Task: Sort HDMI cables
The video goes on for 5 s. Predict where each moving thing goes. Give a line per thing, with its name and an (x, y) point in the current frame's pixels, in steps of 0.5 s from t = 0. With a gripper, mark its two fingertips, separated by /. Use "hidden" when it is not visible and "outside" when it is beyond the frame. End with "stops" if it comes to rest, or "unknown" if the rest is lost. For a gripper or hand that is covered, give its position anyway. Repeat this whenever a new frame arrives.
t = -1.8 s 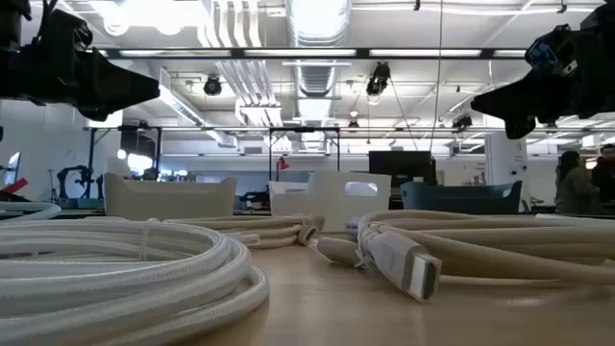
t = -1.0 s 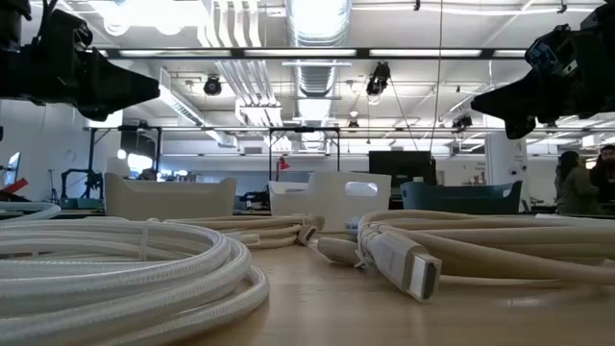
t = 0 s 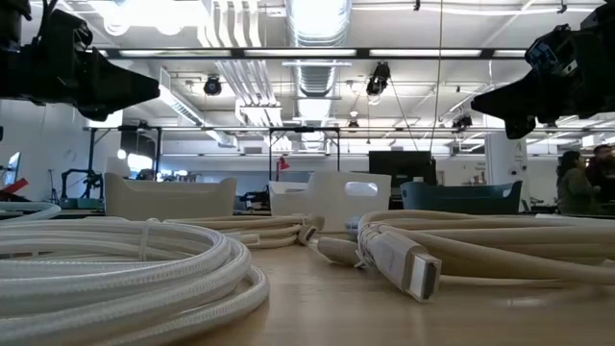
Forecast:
robot's right gripper: (474, 104)/(472, 106) (474, 104)/(472, 106) (474, 104)/(472, 106) (474, 104)/(472, 106) (474, 104)/(472, 106) (474, 104)/(472, 106) (474, 104)/(472, 106) (474, 104)/(472, 106) (474, 104)/(472, 106) (472, 87)/(471, 89) (482, 29)/(480, 32)

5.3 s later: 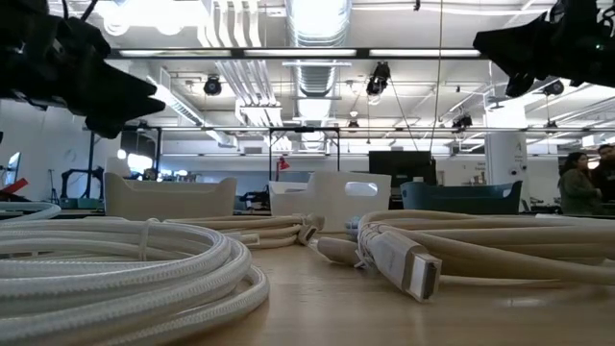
beige coiled HDMI cable: (237, 232) (237, 232) (237, 232) (234, 231) (225, 184) (213, 106) (173, 144) (175, 182) (178, 188) (183, 190) (183, 190)
robot's left gripper: (162, 115)/(156, 103) (192, 121)/(188, 108) (199, 185)/(177, 174) (193, 255)/(167, 258) (192, 237)/(189, 238) (210, 109)/(210, 110) (175, 153)/(176, 154) (188, 192)/(190, 194) (189, 190)/(194, 198) (196, 174)/(202, 180) (229, 133)/(233, 136)
robot's right gripper: (473, 40)/(472, 44) (432, 72)/(430, 83) (385, 93)/(386, 101) (371, 115)/(374, 122) (362, 108)/(364, 114) (363, 103)/(365, 108) (362, 103)/(365, 109) (362, 103)/(365, 109) (362, 103)/(365, 109) (369, 109)/(371, 117) (391, 90)/(386, 107)

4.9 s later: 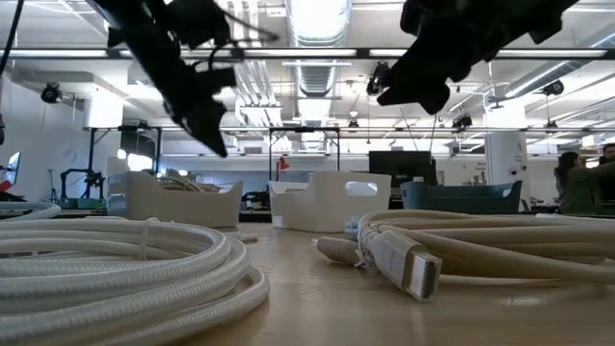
loosely coiled beige HDMI cable: (495, 251) (495, 251) (495, 251) (509, 261) (381, 184) (309, 140) (295, 134) (285, 124) (269, 114) (250, 108) (231, 102)
robot's left gripper: (220, 145)/(225, 150) (242, 118)/(245, 120) (236, 128)/(238, 131) (228, 141)/(229, 146) (241, 138)/(243, 134) (252, 120)/(251, 108) (253, 100)/(247, 82) (256, 91)/(250, 72) (259, 85)/(254, 69) (253, 83)/(253, 81) (215, 70)/(215, 69)
robot's right gripper: (383, 86)/(380, 102) (461, 158)/(453, 179) (495, 251)/(490, 252) (479, 236)/(476, 237) (352, 130)/(352, 129) (309, 108)/(309, 108) (298, 100)/(298, 99) (291, 92)/(291, 91) (279, 82)/(280, 81) (282, 81)/(285, 72) (310, 67)/(312, 57)

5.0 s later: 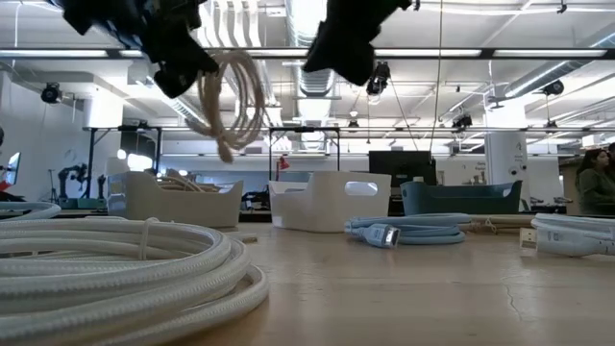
loosely coiled beige HDMI cable: (231, 102) (207, 87) (196, 136) (187, 161) (189, 167) (188, 164) (185, 162) (184, 161) (184, 165) stops
robot's left gripper: (215, 70)/(215, 69) (188, 66)/(188, 65) (180, 112)/(179, 111) (175, 140)/(175, 139) (174, 151)/(175, 144) (173, 135)/(175, 123) (172, 124)/(172, 119) (171, 106)/(171, 106) (170, 142)/(171, 137) (169, 144)/(174, 135) (189, 94)/(188, 86)
robot's right gripper: (310, 67)/(312, 57) (366, 84)/(368, 83) (389, 102)/(391, 102) (388, 103)/(390, 103) (388, 103)/(390, 103) stops

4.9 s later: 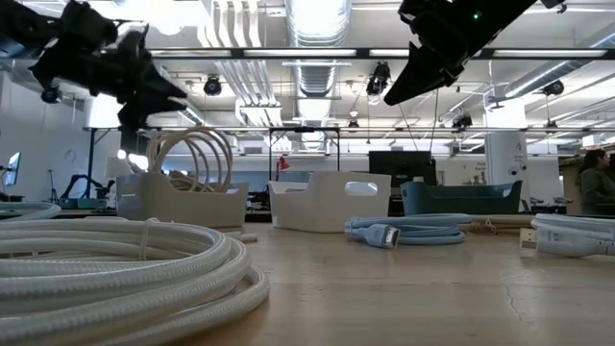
loosely coiled beige HDMI cable: (188, 166) (188, 166) (187, 166) (188, 174) (191, 181) stops
robot's left gripper: (184, 103)/(185, 94) (208, 72)/(208, 72) (196, 139)/(196, 139) (167, 153)/(167, 153) (177, 139)/(177, 139) (201, 117)/(201, 117) (238, 104)/(238, 104) (248, 120)/(253, 118) stops
robot's right gripper: (386, 102)/(388, 103) (379, 94)/(381, 95) (379, 93)/(381, 94) (379, 93)/(381, 95) (380, 94)/(382, 96) (399, 131)/(401, 132) (472, 183)/(475, 184) (501, 201)/(504, 201) (511, 213)/(513, 211) (519, 211)/(518, 211) (528, 238)/(531, 236)

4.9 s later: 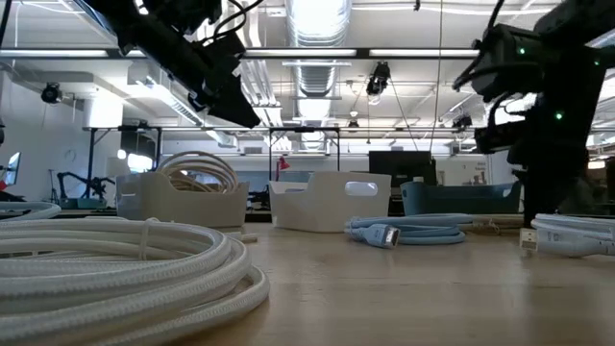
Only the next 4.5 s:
tightly coiled beige HDMI cable: (510, 224) (487, 183) (427, 124) (333, 72) (314, 79) (312, 78) (302, 78) (286, 103) (236, 125) (192, 159)
robot's left gripper: (251, 123)/(256, 121) (251, 123)/(256, 121) (265, 102)/(264, 88) (281, 68)/(281, 48) (277, 62)/(275, 39) (279, 67)/(277, 46) (281, 73)/(282, 57) (269, 97)/(270, 95) (216, 111)/(218, 110) (173, 146)/(174, 146)
robot's right gripper: (529, 233)/(532, 230) (512, 227)/(512, 227) (388, 79)/(387, 79) (329, 98)/(328, 96) (323, 135)/(322, 133) (321, 116)/(320, 115) (309, 108)/(308, 106) (306, 109)/(305, 104) (308, 112)/(308, 106) (317, 128)/(317, 122)

